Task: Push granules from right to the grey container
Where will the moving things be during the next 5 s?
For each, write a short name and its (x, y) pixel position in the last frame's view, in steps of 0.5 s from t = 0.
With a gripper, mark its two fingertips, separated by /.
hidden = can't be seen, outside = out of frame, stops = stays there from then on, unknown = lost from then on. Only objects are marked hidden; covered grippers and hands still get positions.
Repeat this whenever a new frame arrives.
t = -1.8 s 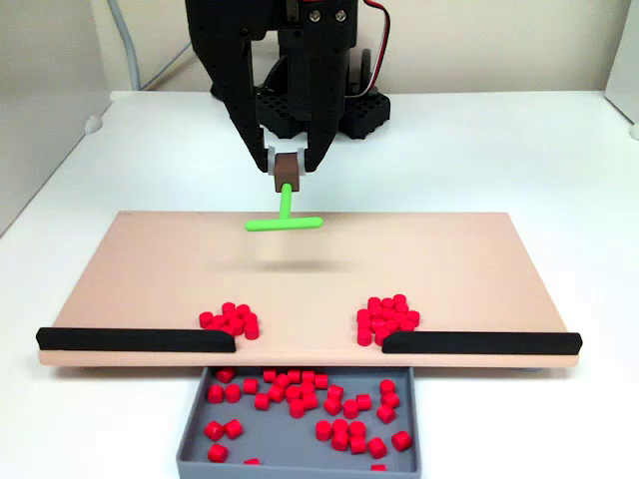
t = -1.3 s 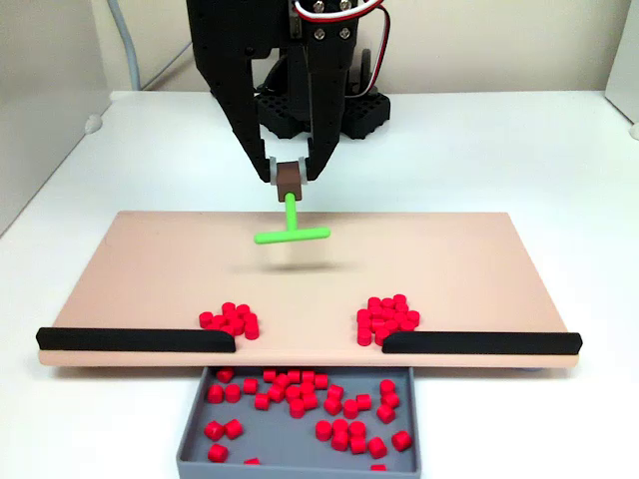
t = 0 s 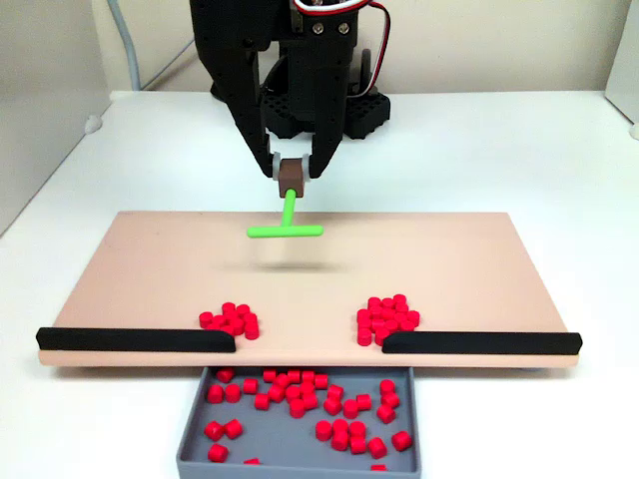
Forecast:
green T-shaped pusher with brown handle: (289, 200) (293, 188) (240, 183) (200, 207) (160, 231) (128, 254) (131, 270) (134, 285) (147, 294) (159, 298) (159, 298)
gripper: (277, 171)/(293, 172) (275, 163)/(291, 163) (209, 159)/(225, 156) (151, 181)/(166, 175) (106, 218)/(117, 210) (69, 244)/(82, 234) (86, 263)/(98, 253) (74, 279)/(87, 269) (87, 289)/(98, 279) (97, 294)/(109, 283) (100, 297)/(112, 285)

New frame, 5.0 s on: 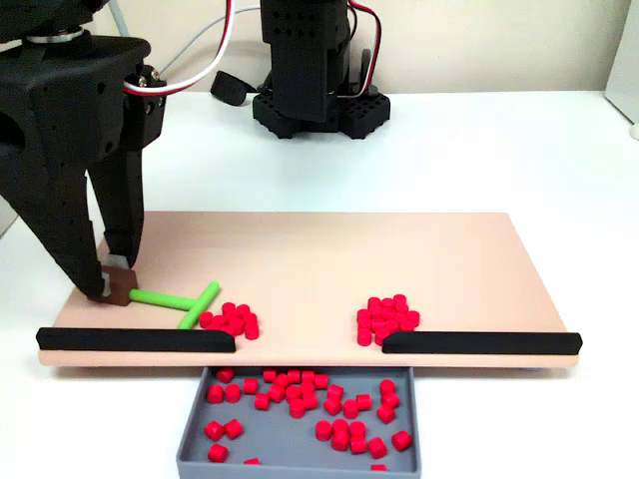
green T-shaped pusher with brown handle: (159, 298) (159, 300) (163, 301) (167, 302) (170, 302) (173, 302) (177, 302) (182, 302) (187, 301) (192, 301) (197, 300)
red granule: (206, 320) (206, 320) (210, 321) (214, 322) (218, 322) (220, 322) (224, 322) (228, 322) (233, 324) (237, 325) (241, 325)
red granule: (229, 310) (229, 310) (229, 310) (229, 310) (229, 310) (229, 310) (233, 311) (237, 311) (241, 311) (245, 312) (250, 313)
red granule: (243, 312) (243, 312) (244, 311) (245, 310) (246, 310) (246, 310) (249, 310) (252, 309) (255, 309) (259, 309) (262, 309)
red granule: (231, 318) (231, 318) (233, 318) (235, 317) (237, 317) (238, 317) (240, 318) (243, 318) (246, 319) (250, 320) (253, 321)
red granule: (219, 323) (219, 323) (223, 324) (227, 325) (230, 325) (231, 325) (235, 326) (239, 327) (243, 328) (246, 331) (249, 332)
red granule: (250, 321) (250, 321) (250, 321) (252, 320) (254, 320) (254, 320) (255, 320) (255, 320) (258, 321) (262, 322) (266, 322)
red granule: (237, 326) (237, 326) (237, 326) (240, 327) (244, 327) (245, 328) (249, 329) (253, 330) (257, 331) (261, 331) (264, 331)
red granule: (252, 331) (252, 331) (252, 331) (253, 332) (256, 332) (257, 333) (261, 334) (265, 336) (268, 337) stops
red granule: (227, 333) (227, 333) (227, 333) (229, 333) (231, 334) (232, 335) (234, 336) (236, 337) (238, 338) (241, 340) (243, 343)
red granule: (213, 331) (213, 331) (213, 331) (213, 331) (215, 331) (216, 331) (219, 332) (222, 332) (226, 333) (230, 334) (234, 335)
gripper: (100, 297)/(112, 285) (104, 299)/(115, 288) (105, 302)/(115, 291) (110, 303)/(120, 292) (113, 303)/(124, 292) (118, 304)/(129, 293) (119, 304)/(130, 293) (130, 303)/(140, 293) (136, 303)/(148, 291) (140, 300)/(150, 290) (145, 299)/(157, 288)

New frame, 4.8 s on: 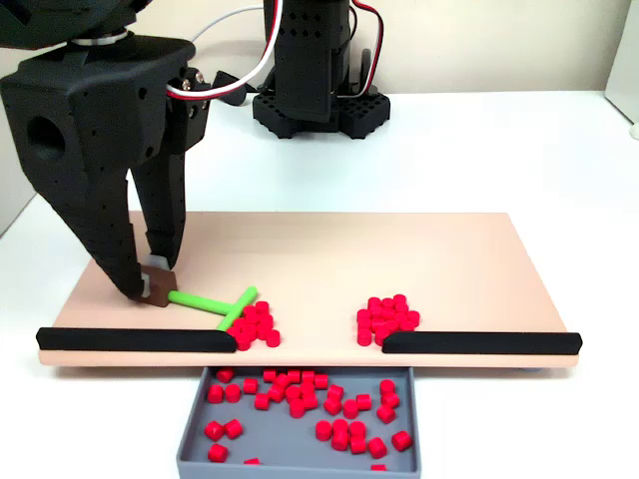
green T-shaped pusher with brown handle: (197, 300) (198, 300) (206, 299) (209, 299) (213, 300) (217, 298) (220, 297) (221, 297) (222, 298) (228, 301) (232, 300)
red granule: (241, 325) (242, 325) (247, 328) (249, 329) (251, 329) (253, 330) (254, 330) (255, 330) (256, 331) (261, 333) (265, 334)
red granule: (250, 313) (251, 313) (257, 314) (260, 314) (264, 314) (266, 315) (269, 315) (270, 315) (271, 316) (278, 318) (282, 319)
red granule: (262, 309) (263, 309) (267, 309) (269, 308) (272, 308) (274, 308) (277, 308) (278, 308) (280, 309) (288, 311) (292, 312)
red granule: (253, 321) (254, 321) (258, 323) (259, 323) (260, 323) (261, 323) (262, 323) (263, 323) (264, 324) (270, 325) (274, 326)
red granule: (249, 332) (250, 332) (253, 336) (255, 338) (257, 339) (258, 340) (258, 340) (259, 340) (259, 341) stops
red granule: (266, 322) (267, 322) (272, 321) (273, 321) (274, 322) (275, 322) (276, 323) (277, 323) (279, 324) (284, 326) (288, 327)
red granule: (264, 331) (265, 331) (266, 330) (267, 330) (267, 330) (268, 331) (269, 331) (270, 331) (271, 332) (275, 334) (279, 335)
red granule: (243, 342) (244, 343) (243, 370) (247, 416) (247, 416) (247, 416) (247, 416) (247, 416) (247, 416) (247, 419) (250, 426)
red granule: (234, 334) (235, 335) (238, 338) (239, 339) (241, 340) (242, 341) (242, 341) (243, 341) (243, 342) (246, 358) (245, 398)
gripper: (144, 299)/(156, 288) (146, 298)/(157, 287) (153, 293)/(164, 282) (157, 293)/(168, 283) (158, 293)/(171, 283) (159, 291)/(171, 281) (167, 285)/(179, 275) (170, 286)/(183, 276) (170, 286)/(182, 277) (174, 288)/(188, 278) (182, 284)/(194, 276)

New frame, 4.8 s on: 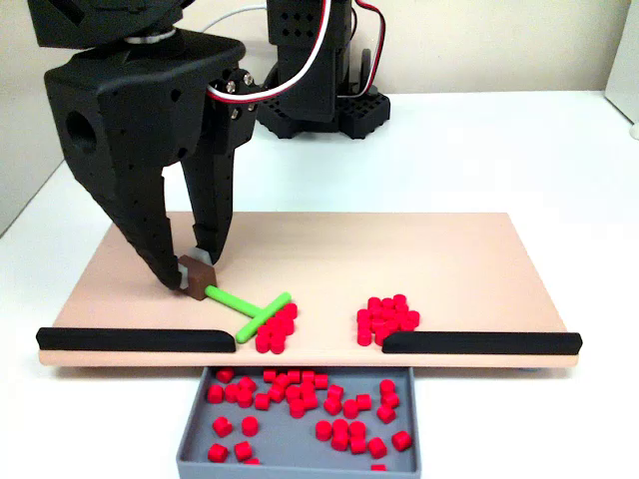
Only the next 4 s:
green T-shaped pusher with brown handle: (231, 300) (235, 300) (239, 301) (242, 302) (240, 261) (239, 219) (270, 170) (287, 149) (301, 146)
red granule: (264, 333) (267, 334) (270, 335) (273, 335) stops
red granule: (281, 318) (285, 319) (289, 320) (293, 321) stops
red granule: (291, 311) (294, 312) (298, 313) (303, 314) stops
red granule: (273, 325) (276, 326) (280, 327) (284, 328) stops
red granule: (263, 344) (263, 344) (263, 345) (263, 345) (264, 363) (265, 382) stops
red granule: (287, 326) (290, 327) (294, 328) (297, 329) stops
red granule: (278, 334) (281, 335) (284, 336) (286, 337) stops
red granule: (278, 345) (278, 345) (278, 346) (278, 346) (271, 381) (265, 415) (264, 422) stops
gripper: (179, 286)/(191, 278) (184, 284)/(197, 276) (189, 285)/(202, 277) (191, 285)/(205, 276) (198, 286)/(213, 277) (177, 238)/(192, 231) (240, 145)/(256, 143) (271, 117)/(289, 118) (289, 121)/(306, 122)

